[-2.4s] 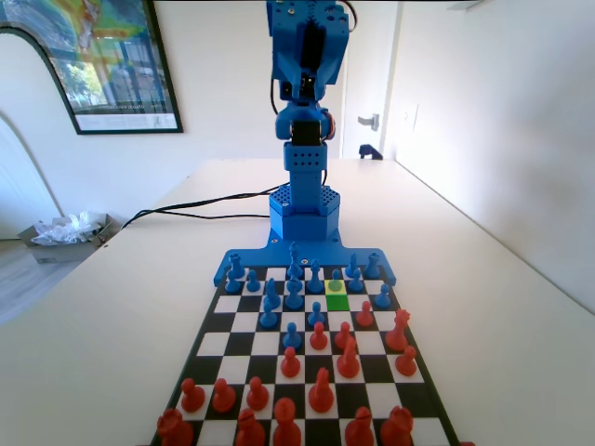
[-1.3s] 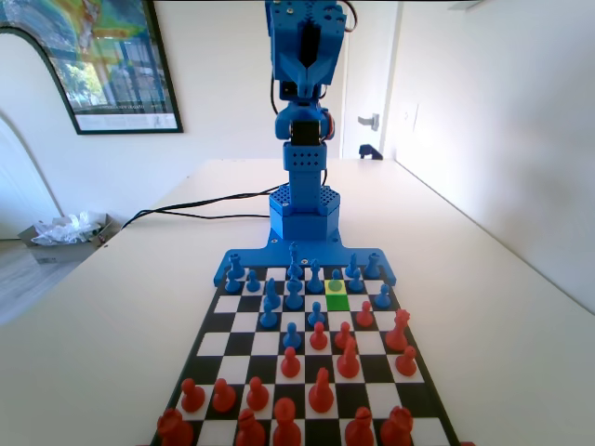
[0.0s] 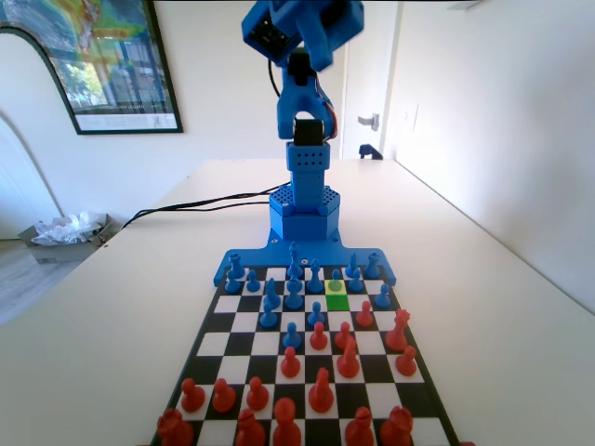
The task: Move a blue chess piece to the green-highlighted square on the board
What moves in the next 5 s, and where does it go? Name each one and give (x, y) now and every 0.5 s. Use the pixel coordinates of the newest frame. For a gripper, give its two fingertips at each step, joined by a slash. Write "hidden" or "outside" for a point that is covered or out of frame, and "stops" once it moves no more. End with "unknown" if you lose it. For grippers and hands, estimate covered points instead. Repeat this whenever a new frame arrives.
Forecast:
gripper: (321, 121)/(321, 121) (325, 192)/(325, 192) (332, 250)/(339, 251) (337, 269)/(344, 270) (331, 279)/(338, 280) (330, 285)/(338, 286) (331, 289)/(339, 290) (329, 292)/(336, 293) (328, 293)/(330, 293) (332, 290)/(335, 290) (330, 299)/(332, 300)

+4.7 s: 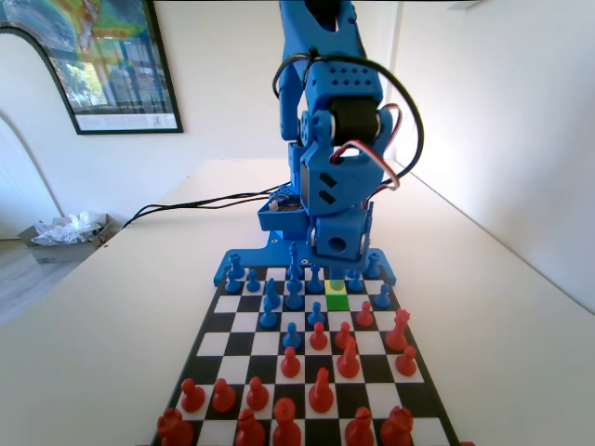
blue pawn: (337, 280) (337, 286) (337, 291) (337, 297) stops
gripper: (328, 291)/(330, 291) (330, 303)/(333, 304) (330, 311)/(335, 312) (337, 315)/(348, 318) (344, 301)/(352, 303) (351, 293)/(352, 293) (374, 252)/(374, 252) (348, 170)/(348, 170) (321, 145)/(321, 145) (312, 134)/(312, 134) (307, 125)/(307, 125)

